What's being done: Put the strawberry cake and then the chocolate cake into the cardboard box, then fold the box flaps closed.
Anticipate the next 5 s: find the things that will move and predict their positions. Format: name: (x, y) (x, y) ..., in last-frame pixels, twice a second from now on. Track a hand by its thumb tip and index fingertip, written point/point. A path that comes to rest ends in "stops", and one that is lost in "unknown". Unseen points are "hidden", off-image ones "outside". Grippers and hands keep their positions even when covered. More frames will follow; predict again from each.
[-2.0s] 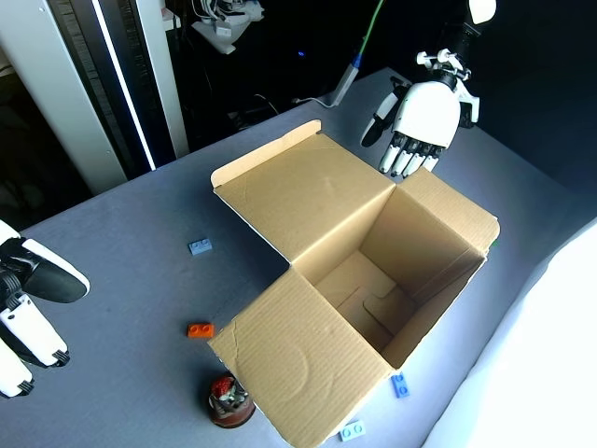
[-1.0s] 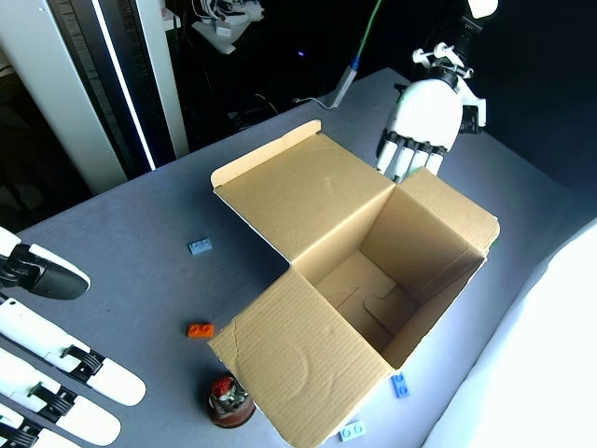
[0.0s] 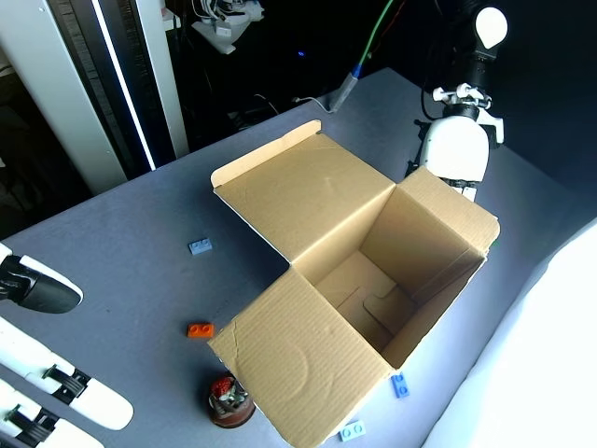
strawberry cake: hidden hidden hidden hidden hidden hidden hidden hidden (468, 179) (477, 176) (493, 170)
left robot hand: (79, 299)/(129, 418) (81, 297)/(132, 415) (82, 295)/(133, 411) (83, 293)/(134, 406) (82, 294)/(135, 405) (82, 295)/(137, 403) (84, 293)/(139, 402) (85, 292)/(140, 400) (86, 291)/(141, 398) (79, 303)/(142, 398) (66, 325)/(141, 398)
right robot hand: (408, 187)/(417, 213) (409, 196)/(417, 221) (412, 203)/(418, 225) (415, 210)/(419, 228) (416, 212)/(420, 228) (420, 208)/(424, 223) (429, 197)/(435, 214) (440, 189)/(451, 206) (451, 181)/(466, 198) (464, 173)/(482, 192) (478, 165)/(499, 186)

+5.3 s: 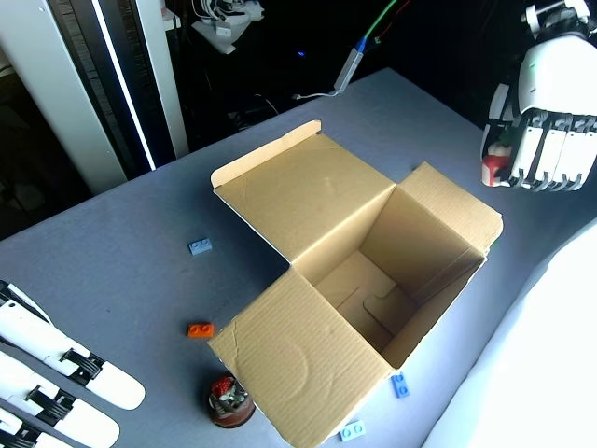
strawberry cake: (502, 166) (479, 175) (456, 183) (433, 209) (414, 235) (367, 282) (344, 296) (345, 289) stops
left robot hand: (58, 338)/(141, 399) (56, 337)/(140, 399) (54, 336)/(140, 399) (57, 331)/(148, 392) (62, 328)/(157, 385) (69, 325)/(158, 384) (82, 329)/(160, 408) (115, 343)/(196, 439) (152, 352)/(233, 445) (185, 353)/(256, 441) (212, 354)/(273, 434)
right robot hand: (486, 161)/(509, 183) (464, 167)/(480, 191) (443, 173)/(450, 200) (424, 196)/(420, 227) (409, 219)/(394, 254) (384, 212)/(378, 284) (388, 195)/(413, 293) (418, 170)/(467, 263) (430, 153)/(480, 233) (428, 143)/(474, 213) (423, 135)/(465, 196)

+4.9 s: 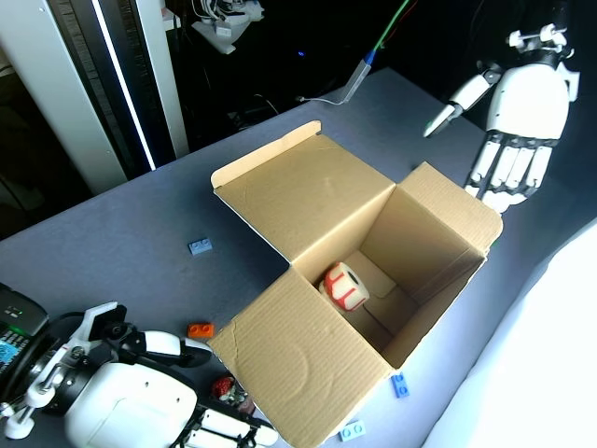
chocolate cake: (231, 400) (230, 395) (228, 390) (215, 386) (169, 409) (118, 437) hidden hidden (332, 266) (372, 271) hidden
left robot hand: (211, 354)/(274, 437) (219, 357)/(266, 424) (227, 360)/(257, 410) (222, 364)/(241, 402) (184, 388)/(204, 421) (155, 401)/(187, 433) (193, 370)/(238, 395) (275, 299)/(308, 294) (330, 245)/(361, 237) (375, 242)/(407, 239) (386, 243)/(414, 243)
right robot hand: (425, 135)/(468, 198) (412, 136)/(454, 190) (399, 136)/(439, 182) (392, 136)/(430, 179) (387, 136)/(424, 178) (383, 137)/(417, 177) (384, 139)/(419, 178) (387, 142)/(422, 179) stops

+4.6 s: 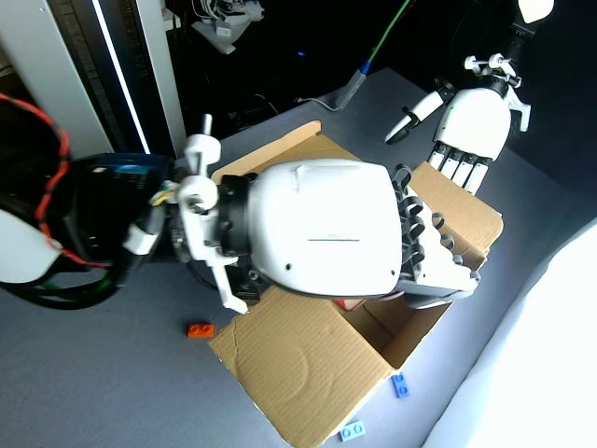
chocolate cake: (382, 273) hidden hidden (375, 323) (372, 328) stops
left robot hand: (384, 243)/(416, 241) (386, 243)/(413, 243) (385, 239)/(437, 234) (377, 227)/(470, 237) (340, 211)/(447, 233) (257, 237)/(362, 313) (177, 324)/(259, 425) (159, 333)/(221, 420) (159, 321)/(208, 387) (179, 322)/(229, 373) (221, 319)/(264, 384)
right robot hand: (387, 143)/(424, 179) (387, 143)/(424, 180) (388, 144)/(425, 180) (389, 144)/(427, 180) (396, 144)/(438, 183) (411, 141)/(461, 186) (424, 133)/(481, 190) (411, 129)/(460, 197) (389, 127)/(426, 204) (357, 131)/(381, 209) (348, 142)/(370, 219)

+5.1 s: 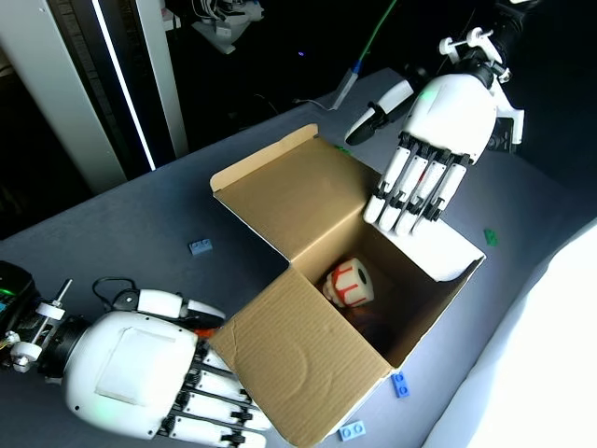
cardboard box: (341, 282) (345, 282) (349, 270) (353, 259) (356, 260) (370, 272) (367, 270) (357, 261) (355, 260) (355, 260) (362, 256)
left robot hand: (225, 319)/(268, 385) (252, 312)/(304, 373) (266, 282)/(339, 349) (281, 254)/(371, 324) (291, 245)/(378, 296) (299, 247)/(370, 286) (299, 244)/(369, 284) (257, 250)/(343, 307) (156, 283)/(218, 376) (97, 306)/(144, 421) (96, 309)/(141, 424)
right robot hand: (347, 143)/(368, 220) (353, 151)/(375, 226) (372, 146)/(402, 222) (392, 141)/(430, 217) (415, 146)/(456, 217) (419, 146)/(456, 214) (400, 136)/(424, 201) (374, 129)/(391, 185) (344, 117)/(354, 168) (319, 112)/(326, 155) (311, 107)/(322, 151)

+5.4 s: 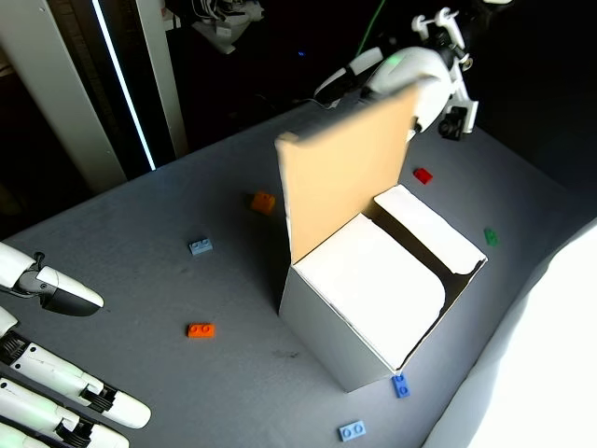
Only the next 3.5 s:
cardboard box: (375, 248) (385, 280) stops
left robot hand: (101, 304)/(147, 417) (100, 306)/(145, 418) (100, 306)/(147, 414) (103, 302)/(151, 407) (104, 301)/(150, 405) (106, 299)/(149, 403) (113, 296)/(125, 376) (120, 295)/(95, 343)
right robot hand: (316, 99)/(334, 149) (348, 126)/(372, 199) (355, 155)/(387, 232) (356, 160)/(390, 236) (393, 158)/(441, 231) (419, 147)/(472, 219) (402, 137)/(437, 188) (376, 128)/(391, 153)

